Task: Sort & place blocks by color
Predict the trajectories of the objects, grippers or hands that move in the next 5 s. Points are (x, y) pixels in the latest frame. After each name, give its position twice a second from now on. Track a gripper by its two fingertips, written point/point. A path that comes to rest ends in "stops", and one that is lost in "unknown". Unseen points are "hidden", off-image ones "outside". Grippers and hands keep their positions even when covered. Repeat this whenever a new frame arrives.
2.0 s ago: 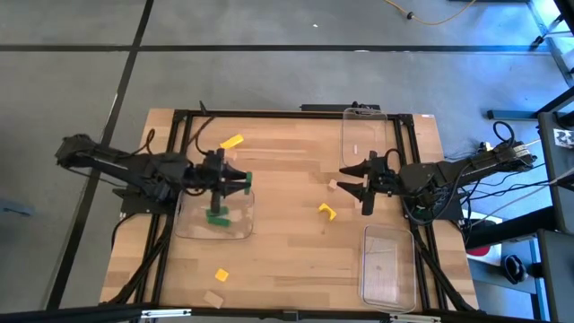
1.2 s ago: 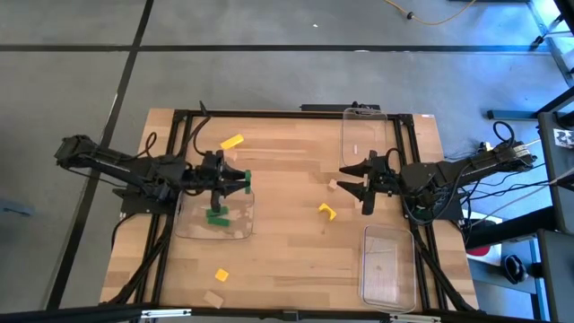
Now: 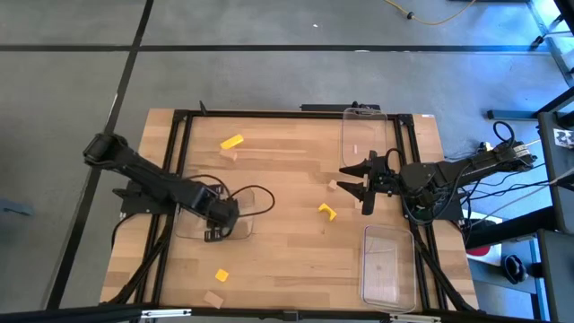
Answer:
robot's left gripper: (222, 215)/(222, 221) (219, 214)/(218, 220) (219, 212)/(219, 222) (224, 198)/(226, 211) (237, 159)/(239, 171) (242, 164)/(243, 176) stops
robot's right gripper: (337, 183)/(339, 171) (337, 183)/(339, 171) (337, 183)/(339, 171) (337, 183)/(339, 171) (337, 183)/(339, 171) (337, 183)/(339, 171) (337, 183)/(339, 171) (334, 197)/(338, 188) (328, 212)/(335, 202) stops

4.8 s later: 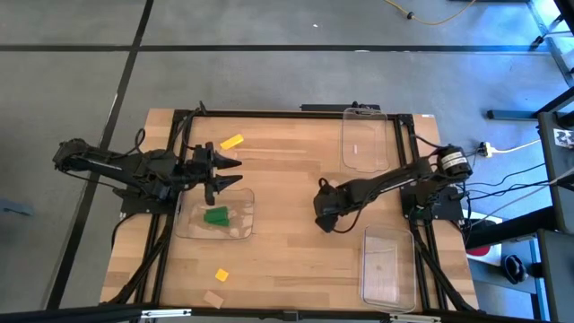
yellow arch block: hidden hidden hidden hidden (317, 188) (317, 189) (317, 190) (331, 136) hidden (359, 153) (359, 153)
robot's right gripper: (328, 215)/(336, 206) (329, 215)/(335, 207) (341, 210)/(342, 208) (319, 205)/(319, 204) (311, 188)/(311, 186) (311, 190)/(311, 188) (311, 189)/(311, 187) (331, 135)/(333, 134) (361, 148)/(363, 147) (360, 152)/(362, 152) (357, 155)/(358, 154)

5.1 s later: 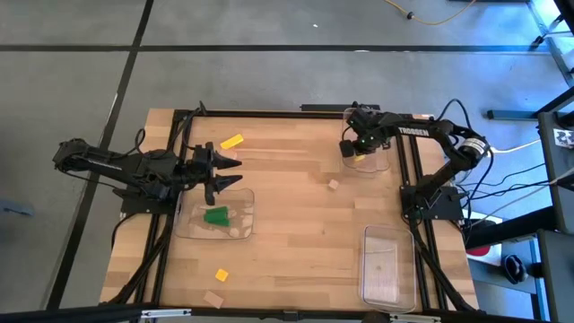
robot's right gripper: (357, 155)/(359, 155) (357, 155)/(360, 154) (357, 155)/(360, 154) (357, 155)/(360, 154) (355, 156)/(363, 155) (353, 147)/(365, 143) (346, 145)/(352, 139) (343, 171)/(341, 156) stops

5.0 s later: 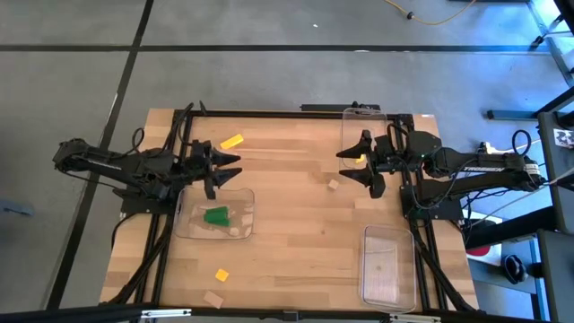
yellow rectangular block: (231, 142) (231, 142) (231, 142) (231, 142) (232, 140) (234, 138) (271, 127) (288, 161) (287, 176) (290, 182) (291, 181)
robot's left gripper: (241, 158)/(243, 168) (235, 138)/(243, 146) (228, 136)/(236, 143) (230, 137)/(237, 144) (230, 142)/(236, 149) (233, 137)/(237, 141) (268, 131)/(271, 136) (289, 170)/(290, 177) (288, 178)/(289, 185) stops
robot's right gripper: (339, 172)/(336, 156) (339, 171)/(336, 156) (339, 171)/(336, 156) (332, 174)/(330, 159) (332, 172)/(330, 157) (332, 172)/(330, 157) (331, 172)/(329, 157) (315, 177)/(312, 162) (304, 188)/(300, 174) (295, 184)/(292, 170) (287, 188)/(284, 173)

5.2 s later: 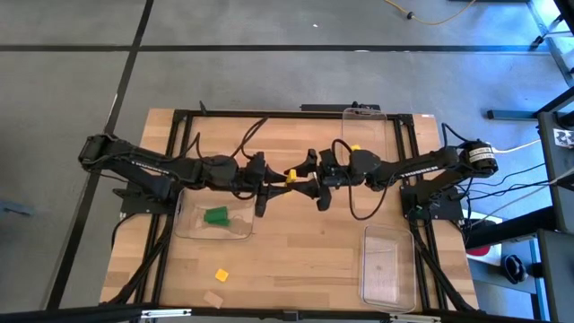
yellow rectangular block: (291, 181) (301, 179) (323, 171) (325, 170) (345, 137) (365, 138) (369, 139) (369, 142) (369, 145) (368, 147) hidden
robot's left gripper: (291, 181)/(292, 187) (288, 175)/(290, 186) (256, 152)/(258, 165) (254, 156)/(255, 168) (254, 156)/(255, 168) (254, 153)/(255, 165) (253, 150)/(255, 161) stops
robot's right gripper: (287, 186)/(284, 175) (288, 185)/(286, 178) (318, 172)/(318, 164) (320, 168)/(320, 161) (338, 136)/(344, 132) (358, 134)/(364, 131) (362, 131)/(369, 130) (362, 134)/(369, 132) (363, 138)/(369, 136) (357, 141)/(370, 139) (351, 129)/(362, 125)

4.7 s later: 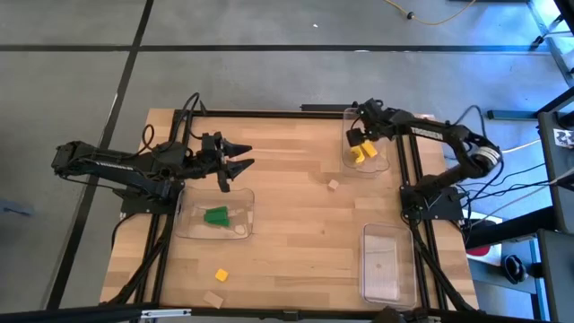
robot's left gripper: (252, 148)/(255, 160) (247, 154)/(246, 167) (246, 158)/(244, 171) (246, 154)/(245, 168) (246, 155)/(245, 168) (246, 157)/(244, 170) (250, 210)/(246, 225) (231, 266)/(223, 280) (225, 272)/(218, 286) stops
robot's right gripper: (358, 137)/(371, 134) (338, 140)/(340, 134) (332, 172)/(329, 157) (332, 177)/(329, 161) stops

